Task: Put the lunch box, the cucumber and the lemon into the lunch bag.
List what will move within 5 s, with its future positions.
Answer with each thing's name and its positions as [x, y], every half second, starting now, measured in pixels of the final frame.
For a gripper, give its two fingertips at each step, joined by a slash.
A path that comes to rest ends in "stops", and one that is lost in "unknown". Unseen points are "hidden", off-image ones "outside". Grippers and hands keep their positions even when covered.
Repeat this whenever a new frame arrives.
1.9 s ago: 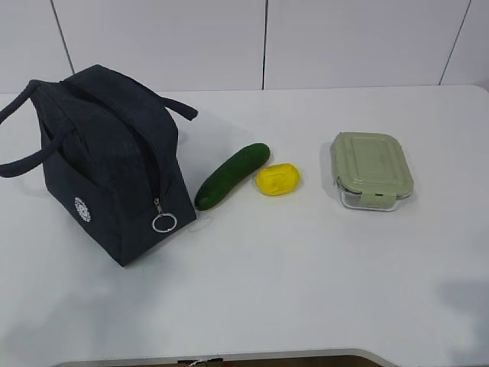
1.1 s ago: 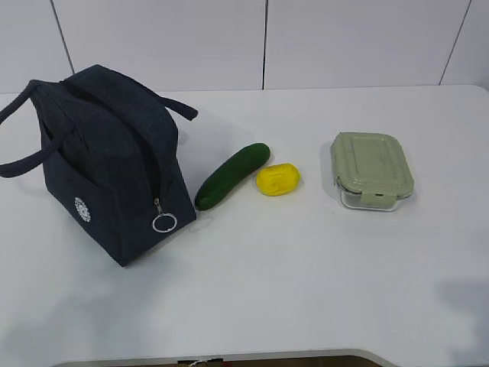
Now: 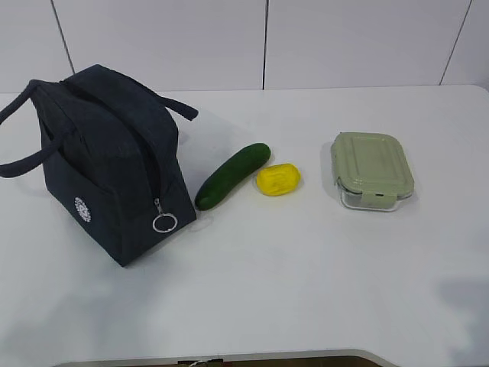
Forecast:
robot's right gripper: outside outside outside [479, 141]/outside [435, 132]/[473, 133] [430, 138]/[459, 147] [411, 156]/[434, 164] [402, 143]/[419, 159] [399, 150]/[412, 168] [393, 156]/[403, 175] [391, 158]/[401, 178]

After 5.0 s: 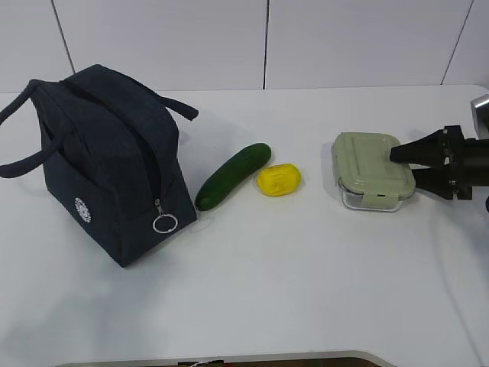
glass lunch box with green lid: [373, 170] [373, 170] [373, 170] [371, 170] [370, 171] [368, 171] [368, 171] [369, 168] [373, 146] [351, 101] [330, 56]
robot's right gripper: [391, 159]/[401, 178] [391, 158]/[400, 177] [389, 160]/[398, 180] [387, 160]/[396, 180] [382, 160]/[391, 180] [383, 162]/[390, 176] [383, 161]/[389, 176] [384, 161]/[390, 176] [393, 137]/[401, 150] [400, 94]/[408, 108] [362, 38]/[369, 52]

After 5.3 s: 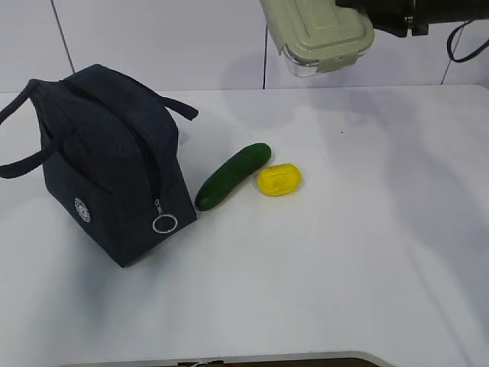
glass lunch box with green lid: [316, 27] [286, 28] [268, 25] [267, 15] [254, 17] [218, 32] [175, 37] [144, 44] [129, 79] [120, 121] [120, 135]
robot's left gripper: outside [29, 144]/[50, 122] [74, 127]/[92, 104] [102, 131]/[122, 113] [95, 137]/[117, 120] [101, 146]/[121, 131] [111, 140]/[112, 139] [112, 134]/[113, 133] stops
robot's right gripper: [334, 2]/[341, 17] outside/[315, 13] outside/[290, 14] outside outside outside/[262, 7] [191, 3]/[205, 17] [166, 4]/[186, 13] [154, 62]/[173, 66] [127, 108]/[145, 96] [123, 138]/[137, 119]

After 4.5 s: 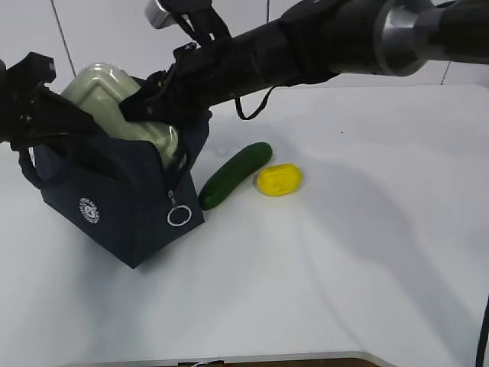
glass lunch box with green lid: [119, 122] [120, 136] [121, 149] [120, 154] [119, 162] [118, 167] stops
robot's left gripper: [113, 133]/[114, 132] [113, 134]/[114, 133] [113, 134]/[114, 133] [112, 135]/[113, 135] [109, 139]/[110, 138] [100, 143]/[101, 142] [100, 145]/[101, 144] [100, 146]/[101, 146] [97, 150]/[98, 150] stops
robot's right gripper: [127, 109]/[144, 98] [123, 139]/[136, 119] [121, 142]/[134, 120] [118, 142]/[133, 116] [120, 135]/[135, 106] [160, 106]/[178, 78] [282, 136]/[295, 109] [290, 157]/[291, 128] [288, 181]/[282, 152] [259, 154]/[254, 124] [244, 172]/[237, 143]

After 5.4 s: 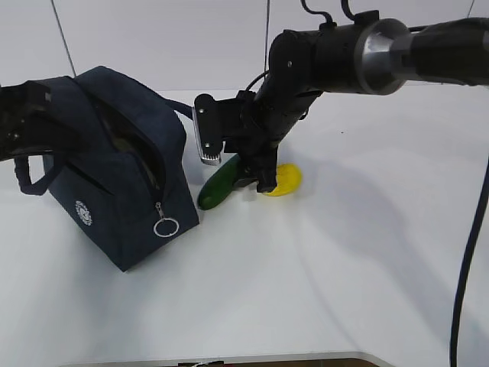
robot's right gripper: [239, 183]/[231, 153] [235, 188]/[227, 159] [232, 192]/[223, 163] [229, 191]/[221, 165] [224, 183]/[220, 169] [224, 182]/[220, 168] [223, 181]/[220, 168] [223, 179]/[220, 168] [223, 175]/[221, 165] [231, 164]/[229, 155] [230, 172]/[226, 147]

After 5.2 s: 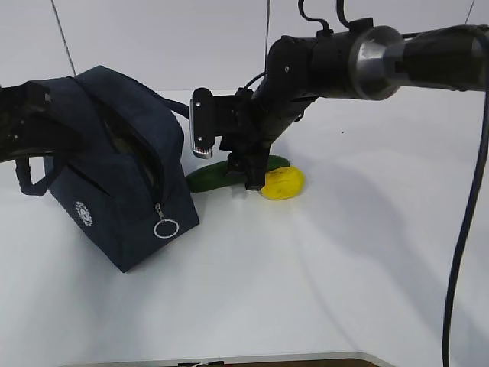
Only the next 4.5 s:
navy lunch bag: [116, 167] [116, 167] [116, 167] [116, 167] [116, 167] [116, 167] [117, 165] [121, 154] [124, 147] [124, 147]
green cucumber: [238, 173] [237, 171] [235, 171] [235, 171] [246, 148] [262, 103] [242, 51] [175, 19] [141, 37] [140, 74]
robot's left gripper: [97, 151]/[98, 150] [97, 151]/[98, 150] [97, 151]/[98, 150] [97, 151]/[98, 150] [97, 151]/[98, 150] [97, 151]/[98, 150] [98, 150]/[99, 149] [113, 113]/[113, 113] [115, 104]/[116, 103] [115, 104]/[116, 103]
robot's right gripper: [229, 175]/[226, 150] [227, 182]/[224, 157] [225, 182]/[223, 157] [224, 182]/[222, 163] [234, 162]/[233, 143] [252, 111]/[252, 90] [231, 60]/[240, 40] outside [113, 13]/[135, 20] [123, 72]/[142, 71]

